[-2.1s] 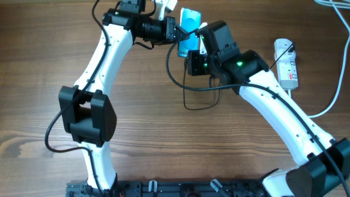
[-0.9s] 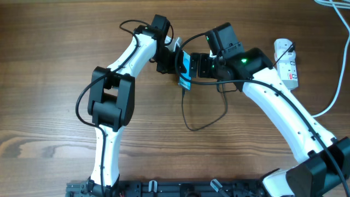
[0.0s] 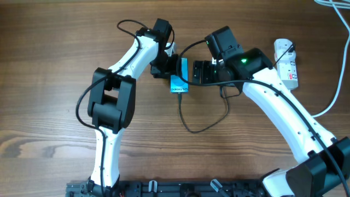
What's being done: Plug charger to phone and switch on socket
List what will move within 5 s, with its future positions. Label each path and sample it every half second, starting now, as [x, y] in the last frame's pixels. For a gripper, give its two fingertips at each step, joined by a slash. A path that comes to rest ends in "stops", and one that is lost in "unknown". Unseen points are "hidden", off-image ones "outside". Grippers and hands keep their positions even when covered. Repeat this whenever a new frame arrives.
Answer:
robot's left gripper: [167, 78]/[182, 76] [139, 60]/[163, 56] [124, 45]/[150, 40] stops
robot's right gripper: [196, 76]/[223, 77] [244, 65]/[272, 74] [323, 64]/[344, 85] [302, 64]/[318, 83] [295, 65]/[311, 83] [294, 64]/[310, 83] [294, 63]/[309, 82] [292, 64]/[308, 83] [293, 74]/[310, 94] [297, 78]/[319, 101] [289, 95]/[313, 118]

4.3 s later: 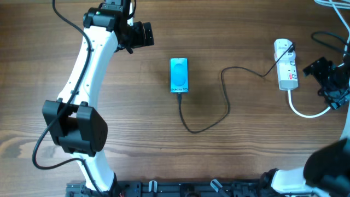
robot's right gripper: [306, 76]/[325, 100] [289, 95]/[313, 117] [285, 94]/[309, 115] [274, 89]/[297, 101] [250, 100]/[278, 97] [248, 103]/[277, 99] [250, 102]/[280, 99] stops

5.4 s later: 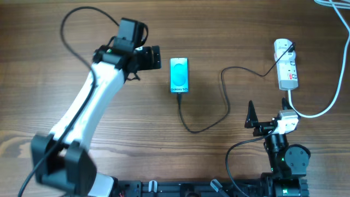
robot's left gripper: [128, 59]/[156, 58] [98, 86]/[127, 80] [92, 94]/[121, 89] [92, 103]/[119, 98] [85, 105]/[112, 100] [85, 107]/[114, 103] [84, 106]/[114, 103] [88, 105]/[118, 104] stops

